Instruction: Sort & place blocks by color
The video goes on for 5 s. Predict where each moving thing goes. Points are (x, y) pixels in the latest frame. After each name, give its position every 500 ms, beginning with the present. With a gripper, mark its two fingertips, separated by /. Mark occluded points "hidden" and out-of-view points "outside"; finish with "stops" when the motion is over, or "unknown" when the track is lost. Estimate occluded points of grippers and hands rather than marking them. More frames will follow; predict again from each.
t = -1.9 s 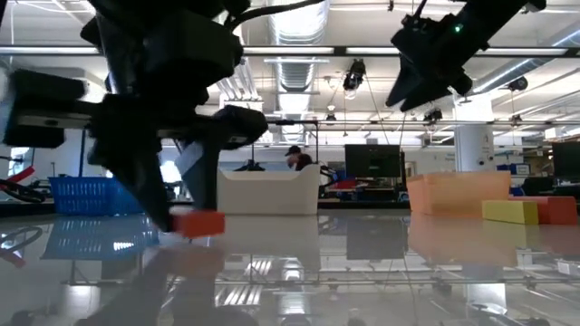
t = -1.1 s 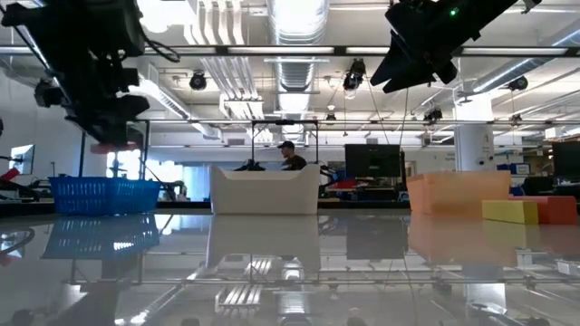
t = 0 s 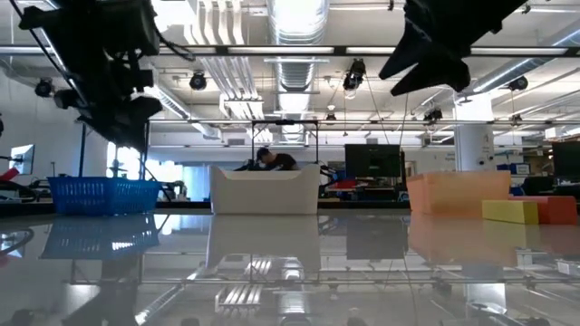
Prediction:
red block: (544, 210) (544, 210) (544, 210) (547, 210) (552, 209) (500, 138) (375, 58) (324, 1) (302, 0) (297, 2) (269, 28)
robot's left gripper: (123, 144)/(141, 149) (157, 117)/(171, 119) (179, 102)/(192, 102) (179, 102)/(192, 102) (185, 97)/(198, 95) (197, 74)/(207, 65) (226, 38)/(231, 17) (269, 15)/outside (296, 14)/outside outside (285, 37)/(289, 26)
robot's right gripper: (382, 79)/(391, 93) (469, 160)/(488, 165) (523, 189)/(542, 185) (535, 207)/(555, 202) (547, 215)/(559, 212) (504, 147)/(512, 145) (345, 43)/(349, 52) outside outside outside outside

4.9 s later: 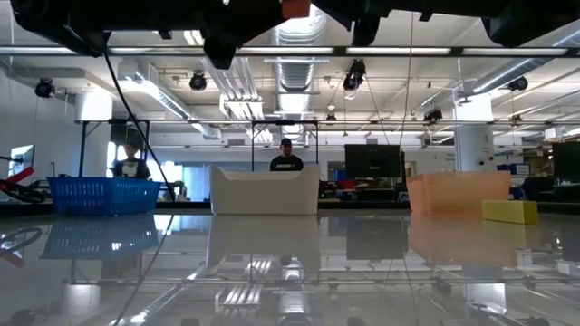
red block: (295, 5) (197, 93) (116, 166) (114, 180) hidden hidden hidden hidden hidden hidden hidden
yellow block: (509, 212) (509, 212) (509, 212) (509, 212) (509, 212) (509, 212) (509, 212) (473, 202) (428, 190) (343, 93) (301, 34)
robot's left gripper: (295, 8)/outside (197, 120)/(205, 119) (100, 168)/(110, 172) (94, 171)/(112, 180) (116, 152)/(134, 159) (136, 132)/(154, 135) (137, 131)/(154, 134) (138, 130)/(155, 133) (180, 94)/(195, 90) (223, 18)/(231, 3) outside
robot's right gripper: outside outside/(324, 17) (309, 1)/(322, 25) (309, 6)/(323, 29) (333, 72)/(350, 95) (486, 198)/(518, 197) (504, 215)/(527, 211) (514, 217)/(518, 216) (457, 209)/(460, 209) (327, 98)/(329, 102) (304, 43)/(305, 46)

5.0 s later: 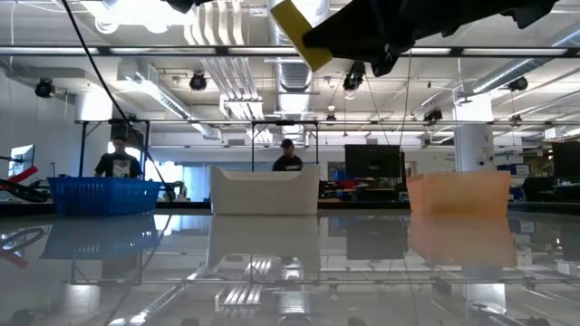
yellow block: (301, 34) (301, 35) (301, 35) (280, 72) (258, 140) (243, 170) (242, 176) (241, 181) stops
robot's left gripper: outside (296, 18)/(304, 3) (302, 12)/(303, 8) (288, 53)/(290, 52) (262, 126)/(264, 127) (250, 158)/(252, 159) (248, 161)/(252, 164) (249, 157)/(254, 161) (255, 101)/(260, 102) (223, 35)/(219, 31) (201, 27)/(199, 23)
robot's right gripper: (304, 43)/(305, 46) (304, 43)/(305, 47) (304, 43)/(305, 48) (337, 25)/(339, 42) (352, 37)/(354, 52) (351, 47)/(353, 61) (351, 46)/(353, 61) (351, 46)/(353, 60) (350, 52)/(352, 65) (339, 36)/(338, 44) (317, 45)/(319, 51)

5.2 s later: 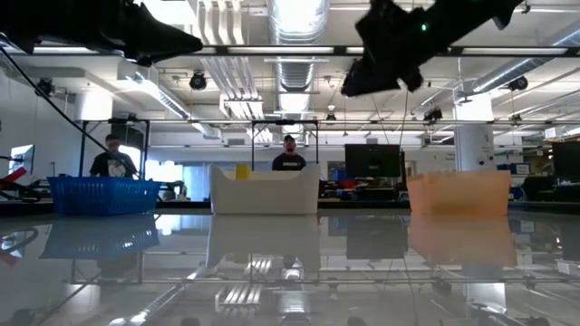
robot's left gripper: (199, 45)/(199, 42) (198, 49)/(197, 47) (198, 49)/(198, 47) (195, 62)/(194, 61) (176, 47)/(173, 43) (178, 49)/(176, 45) (178, 55)/(176, 53) (185, 44)/(182, 41) (170, 56)/(167, 54) (151, 77)/(147, 74) (141, 79)/(137, 77)
robot's right gripper: (340, 91)/(345, 93) (419, 166)/(419, 166) (498, 174)/(498, 174) (483, 172)/(483, 172) (476, 148)/(476, 148) (514, 185)/(514, 185) (484, 166)/(484, 166) (431, 139)/(431, 139) (411, 141)/(411, 141) (388, 107)/(388, 107) (419, 93)/(419, 93)

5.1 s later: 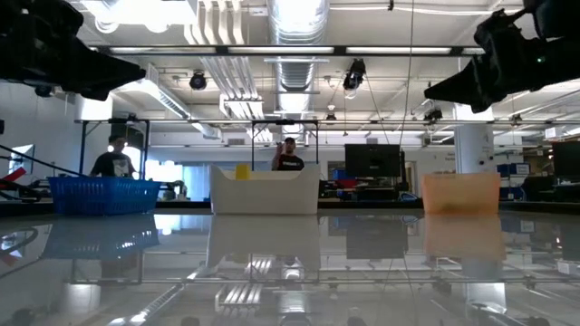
robot's left gripper: (141, 79)/(137, 76) (141, 82)/(137, 78) (141, 83)/(137, 79) (144, 88)/(140, 84) stops
robot's right gripper: (425, 93)/(425, 93) (443, 89)/(443, 89) (450, 86)/(450, 86) (451, 98)/(451, 98) (452, 103)/(452, 103) stops

